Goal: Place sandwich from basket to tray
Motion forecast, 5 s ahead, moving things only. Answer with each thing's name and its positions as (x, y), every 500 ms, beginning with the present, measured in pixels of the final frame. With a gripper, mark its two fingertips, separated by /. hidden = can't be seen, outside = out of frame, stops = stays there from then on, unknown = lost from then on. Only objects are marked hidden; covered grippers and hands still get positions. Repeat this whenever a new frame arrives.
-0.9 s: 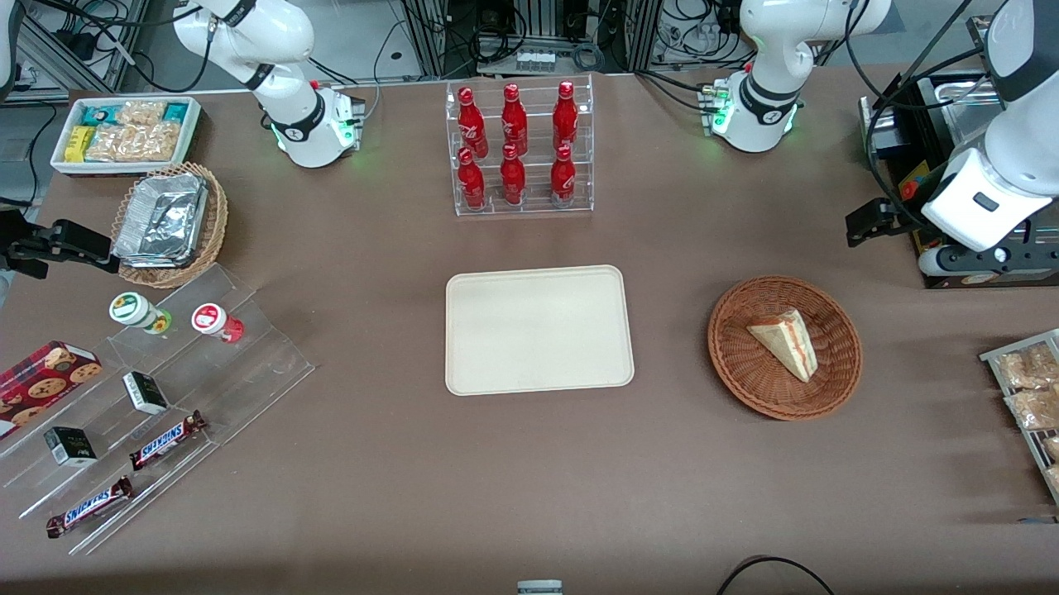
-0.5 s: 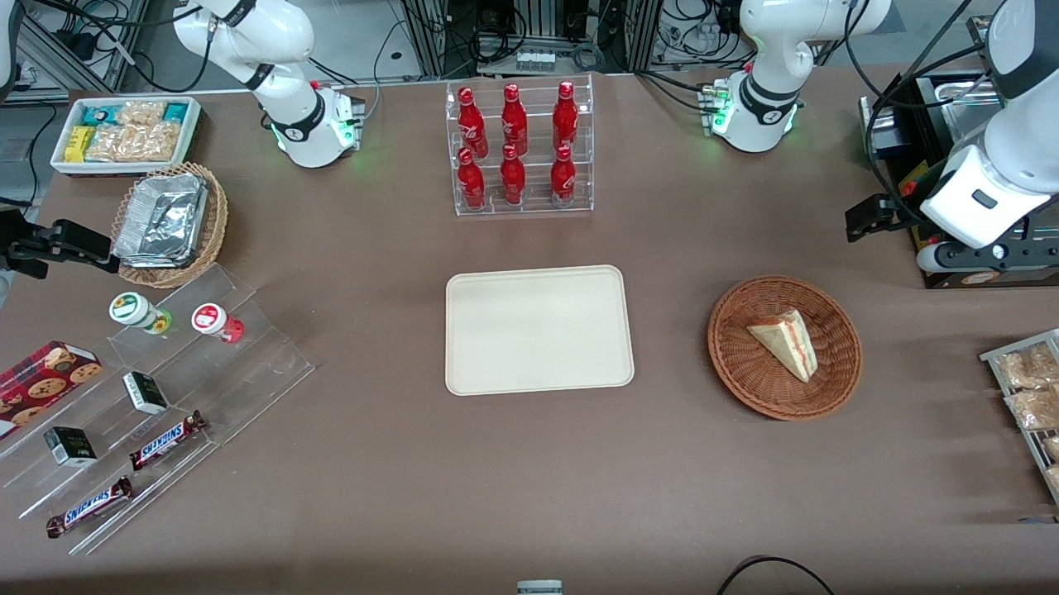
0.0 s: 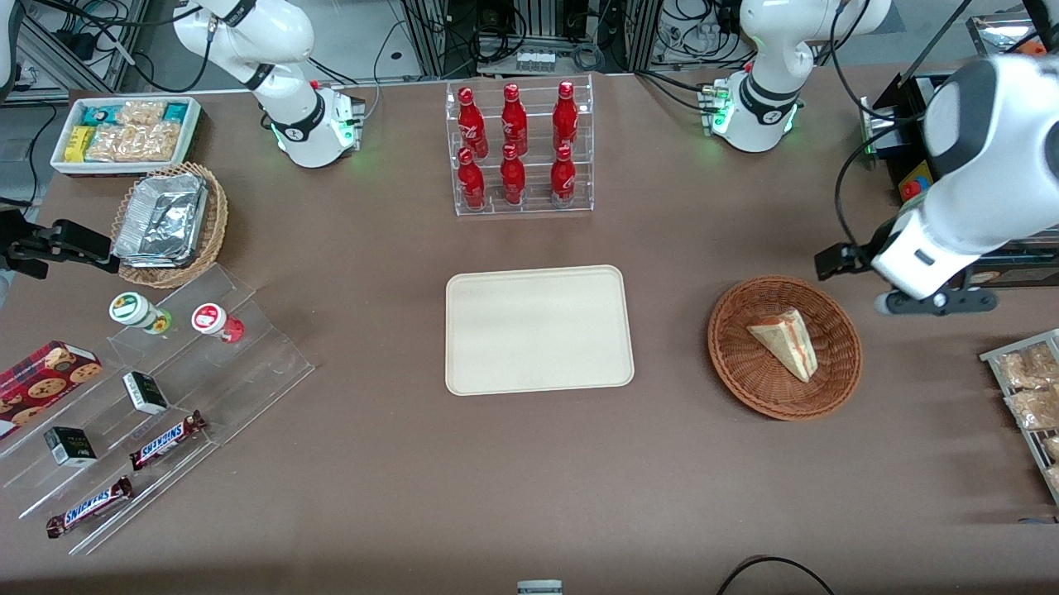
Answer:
wrapped triangular sandwich: (786, 342) (786, 342) (786, 342) (786, 342) (786, 342) (769, 342) (749, 341) (729, 341) (666, 347) (594, 354) (558, 358)
right gripper: (887, 306)/(940, 306) (862, 328)/(904, 317) (838, 350)/(869, 328) (820, 355)/(846, 331) (804, 354)/(827, 332) (781, 352)/(805, 334) (756, 350)/(781, 337) (732, 347)/(758, 340) (662, 354)/(688, 350) (585, 362)/(610, 361) (547, 366)/(571, 366)

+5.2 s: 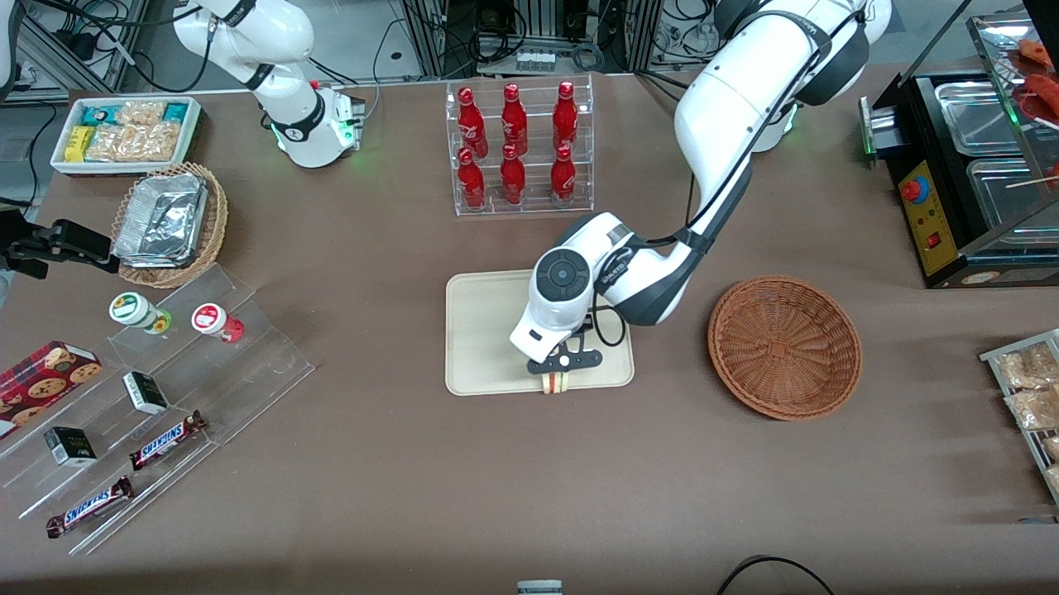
wrapped triangular sandwich: (553, 359) (553, 348) (545, 336) stops
right gripper: (541, 367)/(566, 367) (542, 359)/(567, 359) (534, 350)/(559, 350) (530, 345)/(555, 344) (528, 343)/(553, 340) (528, 343)/(553, 340) (528, 345)/(554, 341) (531, 344)/(561, 340) (587, 350)/(630, 347) (710, 364)/(763, 365) (800, 344)/(855, 346)

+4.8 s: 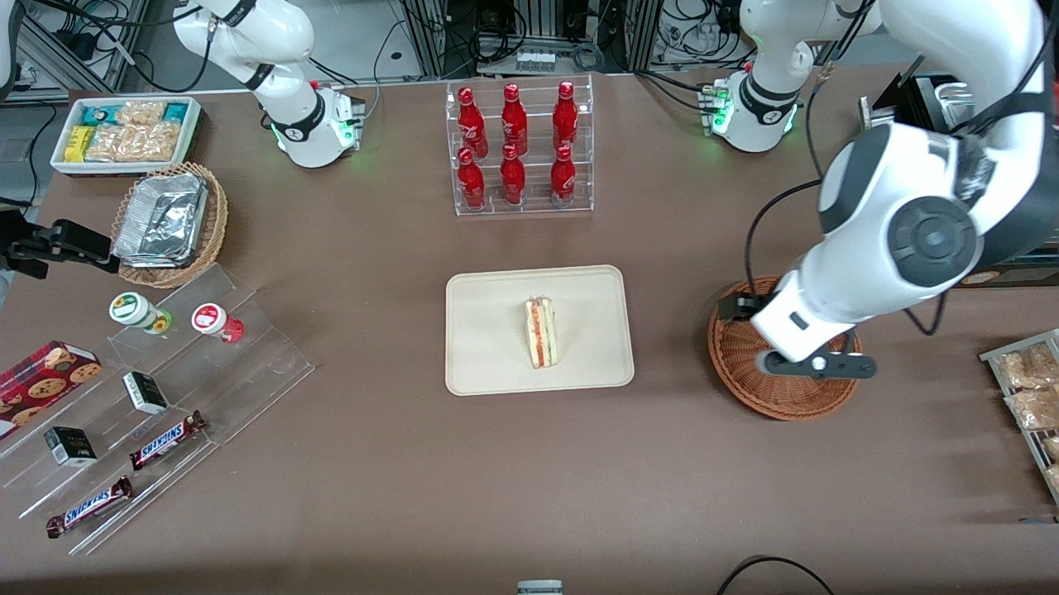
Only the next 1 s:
right gripper: (774, 364)/(831, 365) (829, 320)/(884, 323) (884, 276)/(937, 281)

